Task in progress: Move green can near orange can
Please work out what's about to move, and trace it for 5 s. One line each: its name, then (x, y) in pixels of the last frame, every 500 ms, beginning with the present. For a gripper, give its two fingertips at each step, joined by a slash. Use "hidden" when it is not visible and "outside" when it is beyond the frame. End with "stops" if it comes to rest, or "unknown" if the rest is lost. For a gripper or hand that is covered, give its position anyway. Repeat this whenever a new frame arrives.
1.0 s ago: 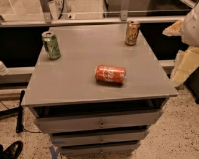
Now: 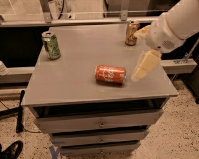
green soda can: (51, 45) (51, 45) (51, 45) (51, 45) (51, 45) (52, 45) (53, 44) (58, 43) (72, 43) (104, 38) (132, 37)
robot gripper: (133, 79)/(134, 35) (118, 77)/(123, 34) (103, 75)/(111, 34) (84, 71)/(96, 34) (64, 64)/(79, 31) (52, 56)/(68, 29) (49, 51)/(60, 33) (52, 47)/(60, 36) (67, 48)/(75, 36) (98, 43)/(106, 32) (126, 43)/(134, 32)

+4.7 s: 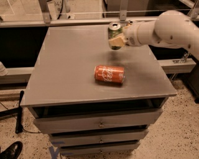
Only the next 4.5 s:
green soda can: (115, 36) (141, 38) (151, 39) (150, 40) (145, 36) (142, 37) (141, 37) (141, 38) (141, 40) (141, 40)
robot gripper: (109, 42)/(118, 30) (134, 43)/(143, 32) (144, 45)/(152, 34) (143, 44)/(152, 34) (139, 41)/(147, 31) (136, 41)/(144, 32) (134, 41)/(143, 32) (133, 43)/(144, 31) (130, 50)/(147, 31) (141, 57)/(166, 34)

